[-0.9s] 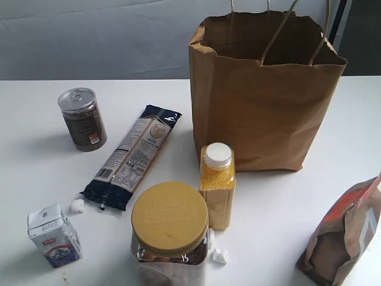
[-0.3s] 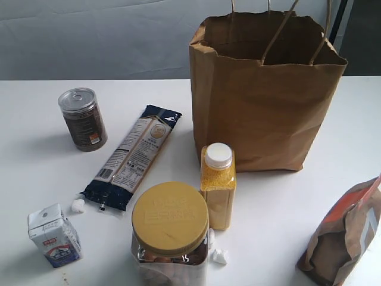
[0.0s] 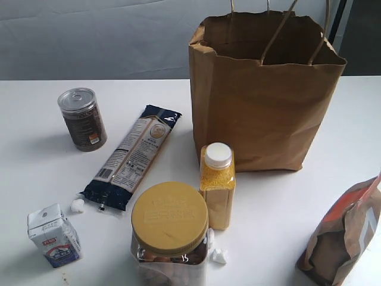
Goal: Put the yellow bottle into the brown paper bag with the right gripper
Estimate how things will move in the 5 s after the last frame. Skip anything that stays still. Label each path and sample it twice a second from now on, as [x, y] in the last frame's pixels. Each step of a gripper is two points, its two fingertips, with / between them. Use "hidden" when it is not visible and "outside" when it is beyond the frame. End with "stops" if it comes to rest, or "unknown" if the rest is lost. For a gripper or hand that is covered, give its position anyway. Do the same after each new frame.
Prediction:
yellow bottle with white cap: [217, 187] [217, 187] [217, 187] [222, 185] [243, 182] [301, 151] [354, 110] [368, 28] [313, 9] [275, 39] hidden
large brown paper bag with handles: [263, 94] [263, 94] [263, 94] [263, 94] [263, 94] [263, 94] [263, 94] [263, 94] [263, 94] [265, 96] [270, 97]
robot's right gripper: outside [291, 175]/[294, 175] [197, 159]/[238, 161] [198, 185]/[232, 184] [220, 186]/[254, 184] [266, 159]/[307, 156] outside outside outside [258, 22]/[291, 22] [255, 3]/[290, 2]

